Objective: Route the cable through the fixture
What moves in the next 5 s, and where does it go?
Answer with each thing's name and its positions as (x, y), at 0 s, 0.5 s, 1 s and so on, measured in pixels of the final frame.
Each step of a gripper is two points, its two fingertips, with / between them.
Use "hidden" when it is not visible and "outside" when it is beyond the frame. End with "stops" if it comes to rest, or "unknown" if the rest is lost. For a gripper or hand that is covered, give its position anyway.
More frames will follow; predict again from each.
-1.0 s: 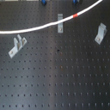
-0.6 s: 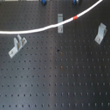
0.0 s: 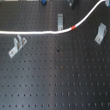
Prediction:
white cable with red tape: (58, 32) (68, 30) (67, 29) (67, 27) (66, 24) (67, 24) (66, 24) (65, 24) (64, 25) stops
robot gripper: (107, 6)/(108, 6) (101, 14)/(104, 14) (98, 13)/(101, 12) (98, 12)/(100, 11) (98, 10)/(101, 9) (100, 10)/(102, 9) (97, 11)/(100, 10) (94, 11)/(97, 10) (89, 11)/(91, 10) (88, 11)/(90, 10) (88, 10)/(90, 10)

